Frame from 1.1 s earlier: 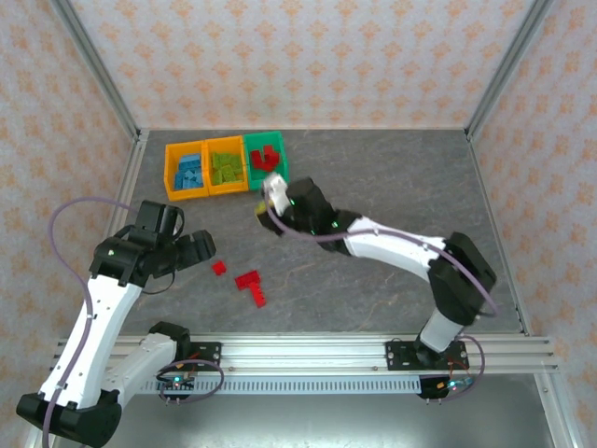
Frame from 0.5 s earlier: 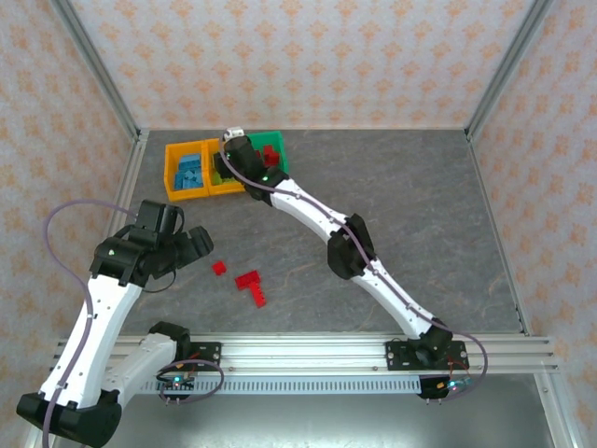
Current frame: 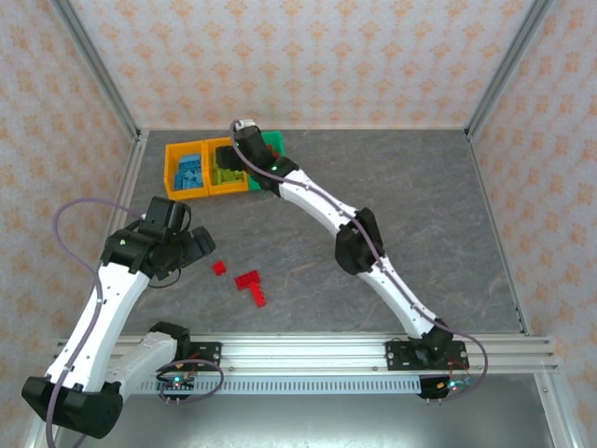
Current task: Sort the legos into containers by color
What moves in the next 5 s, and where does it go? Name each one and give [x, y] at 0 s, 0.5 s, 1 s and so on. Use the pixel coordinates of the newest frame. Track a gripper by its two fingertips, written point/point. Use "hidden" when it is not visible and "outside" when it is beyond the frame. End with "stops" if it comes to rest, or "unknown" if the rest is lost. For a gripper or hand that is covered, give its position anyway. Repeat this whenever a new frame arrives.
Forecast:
small square red lego brick: [219, 268] [219, 268] [219, 270] [243, 222] [267, 174] [274, 171] [275, 173] [275, 173] [275, 173] hidden [275, 173]
long red lego brick: [247, 279] [247, 279] [247, 279] [247, 279] [247, 279] [247, 279] [247, 279] [247, 280] [246, 282] hidden [268, 161]
robot's left gripper: [174, 263]/[205, 245] [197, 267]/[224, 249] [213, 276]/[224, 267] [238, 191]/[245, 186] [264, 152]/[273, 148] [254, 158]/[270, 152] [221, 264]/[245, 256] [231, 284]/[262, 269] [238, 288]/[256, 280] [264, 208]/[282, 199] [259, 164]/[275, 157]
robot's right gripper: [220, 151]/[243, 148] [285, 197]/[312, 192] [308, 233]/[335, 228] [300, 232]/[327, 226] [308, 227]/[336, 221] [314, 226]/[343, 220] [306, 231]/[333, 226] [309, 236]/[337, 232] [309, 242]/[335, 235] [295, 259]/[317, 246] [309, 254]/[334, 240]

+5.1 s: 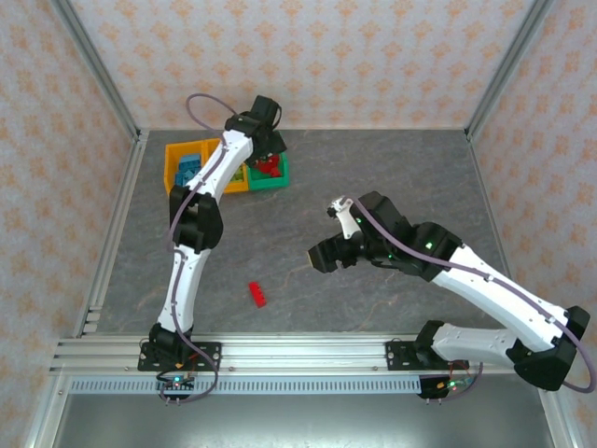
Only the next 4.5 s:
long red lego brick: [257, 294] [257, 294] [258, 294] [259, 295] [275, 247] [267, 176] [267, 160] stops
robot's left gripper: [256, 158]/[275, 149] [241, 174]/[268, 163] [238, 279]/[266, 267] [254, 295]/[265, 291] [271, 247]/[278, 245] [255, 165]/[262, 162] [248, 153]/[266, 149] [201, 186]/[235, 183] [183, 221]/[220, 221] [180, 216]/[212, 214]
robot's right gripper: [312, 253]/[337, 239] [307, 252]/[333, 238] [302, 250]/[327, 237] [303, 250]/[329, 238] [304, 250]/[330, 238] [308, 248]/[334, 236] [321, 237]/[353, 225] [402, 233]/[439, 240] [405, 212]/[436, 219] [406, 208]/[437, 216]

